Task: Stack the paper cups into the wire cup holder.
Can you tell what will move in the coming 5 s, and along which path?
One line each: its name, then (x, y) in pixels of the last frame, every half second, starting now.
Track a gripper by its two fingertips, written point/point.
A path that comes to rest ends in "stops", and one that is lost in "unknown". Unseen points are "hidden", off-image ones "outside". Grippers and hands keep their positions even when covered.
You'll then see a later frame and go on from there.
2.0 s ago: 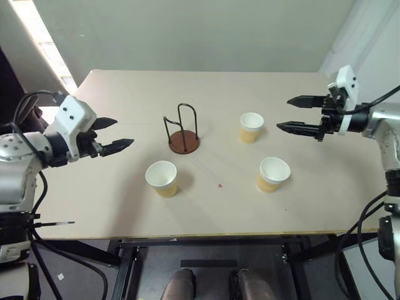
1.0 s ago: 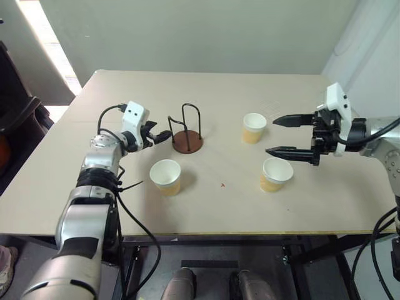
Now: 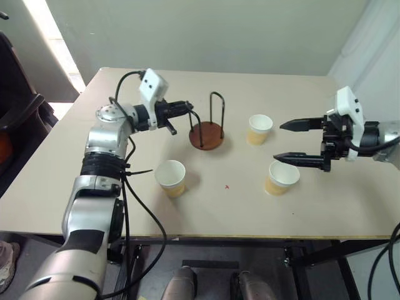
wire cup holder with wooden base: (206, 124) (226, 166) (232, 189) (231, 193) (229, 194) (225, 196) stops
yellow and white paper cup: (277, 176) (277, 176) (277, 176) (277, 176) (276, 176) (274, 177) (270, 155) (238, 148) (231, 172) (229, 179) (226, 187)
yellow and white paper cup: (169, 179) (169, 179) (169, 179) (169, 180) (166, 182) (163, 184) (159, 185) stops
left gripper: (191, 104)/(193, 107) (211, 143)/(214, 146) (220, 166)/(223, 169) (214, 166)/(219, 181) (196, 163)/(202, 187) (171, 161)/(173, 190) (161, 155)/(165, 182) (164, 155)/(168, 183) (167, 155)/(170, 182) (171, 143)/(178, 168) (175, 132)/(185, 155)
right gripper: (279, 127)/(273, 156) (270, 159)/(272, 193) (269, 167)/(271, 201) (273, 168)/(274, 200) (278, 171)/(277, 195) (273, 178)/(272, 188) (275, 159)/(271, 164) (252, 147)/(244, 160) (244, 166)/(240, 182) (248, 150)/(243, 165) (251, 133)/(247, 148)

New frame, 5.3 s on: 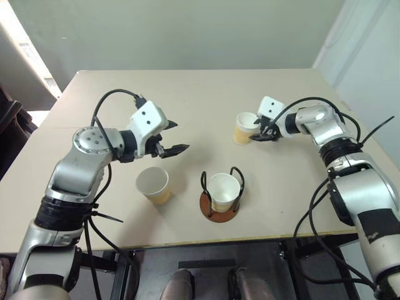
yellow and white paper cup: (246, 128) (246, 128) (248, 126) (242, 132) (235, 151) (232, 162) (226, 178) (224, 187) (225, 187) (225, 187) (229, 187)
yellow and white paper cup: (156, 185) (156, 185) (156, 185) (156, 185) (156, 185) (156, 185) (156, 185) (156, 185) (153, 184) (151, 175) (159, 152)
left gripper: (177, 124)/(190, 146) (176, 129)/(188, 151) (171, 130)/(183, 152) (160, 133)/(171, 157) (158, 144)/(165, 171) (162, 154)/(167, 182) (163, 156)/(168, 184) (155, 155)/(158, 180) (151, 158)/(151, 176) (154, 156)/(155, 165) (159, 133)/(163, 138)
right gripper: (254, 122)/(249, 137) (248, 124)/(243, 137) (247, 126)/(243, 133) (249, 132)/(245, 141) (246, 154)/(243, 165) (240, 168)/(238, 176) (230, 173)/(238, 188) (217, 143)/(225, 172) (210, 114)/(211, 153) (217, 116)/(217, 156) (244, 124)/(246, 163)

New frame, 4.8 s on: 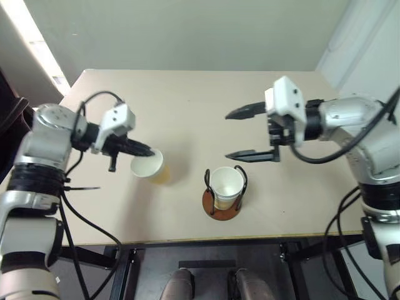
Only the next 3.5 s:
yellow and white paper cup: (224, 192) (231, 192) (233, 193) (233, 193) (233, 193) (233, 193) (230, 192) (226, 191)
yellow and white paper cup: (225, 187) (231, 187) (233, 187) (233, 187) (233, 187) (233, 187) (231, 187) (227, 186)
yellow and white paper cup: (151, 166) (185, 152) (221, 155) (228, 168) (236, 180) (235, 183) (234, 183) (227, 181)
left gripper: (152, 149)/(154, 154) (188, 131)/(191, 137) (229, 130)/(231, 139) (237, 144)/(236, 153) (237, 141)/(228, 159) (200, 130)/(194, 151) (124, 153)/(126, 173) (100, 157)/(106, 177)
right gripper: (225, 118)/(225, 156) (257, 128)/(260, 167) (273, 134)/(278, 174) (272, 140)/(276, 181) (270, 140)/(274, 180) (277, 139)/(281, 175) (308, 133)/(311, 159) (320, 131)/(321, 155)

